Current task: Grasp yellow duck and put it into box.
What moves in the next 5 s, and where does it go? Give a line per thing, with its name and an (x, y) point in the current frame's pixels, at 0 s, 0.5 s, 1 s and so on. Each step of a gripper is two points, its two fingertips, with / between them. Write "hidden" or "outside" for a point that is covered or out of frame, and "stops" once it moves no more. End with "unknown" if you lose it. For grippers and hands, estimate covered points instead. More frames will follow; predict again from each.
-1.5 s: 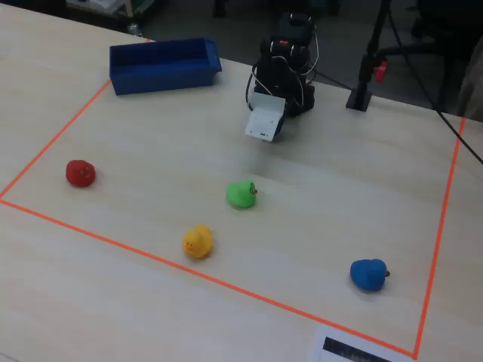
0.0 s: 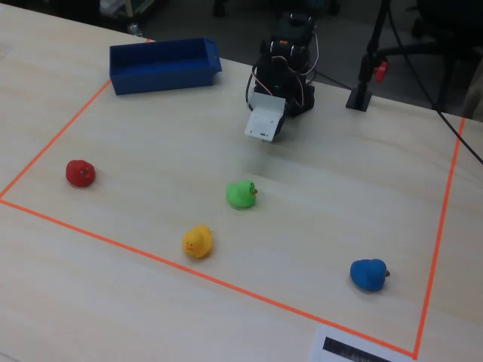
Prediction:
yellow rubber duck: (198, 241) (198, 241) (198, 241) (198, 241) (198, 241) (198, 241) (198, 241) (198, 241) (195, 241) (178, 211) (147, 138)
gripper: (266, 141)/(266, 141) (266, 141)/(266, 141) (265, 140)/(265, 140) (248, 137)/(248, 137) (222, 162)/(246, 169) (200, 198)/(232, 208) (180, 223)/(213, 238) (180, 238)/(215, 254) (183, 247)/(214, 262) (180, 246)/(185, 248) (151, 156)/(154, 158)

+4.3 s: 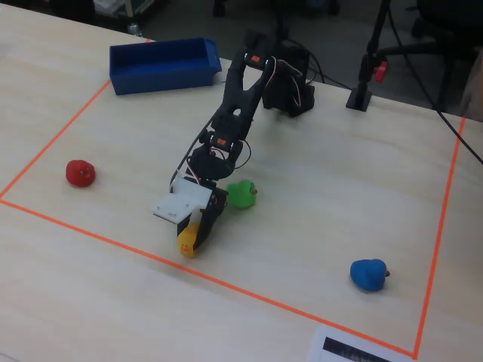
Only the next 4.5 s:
yellow rubber duck: (190, 240) (159, 167) (136, 89) (145, 32) (170, 39) (173, 66) stops
gripper: (180, 248)/(187, 251) (165, 204)/(169, 206) (119, 92)/(119, 95) (153, 25)/(149, 27) (175, 33)/(169, 36) (174, 32)/(159, 39) (142, 46)/(142, 46) (264, 123)/(264, 123) (272, 142)/(272, 142) (269, 143)/(274, 144)

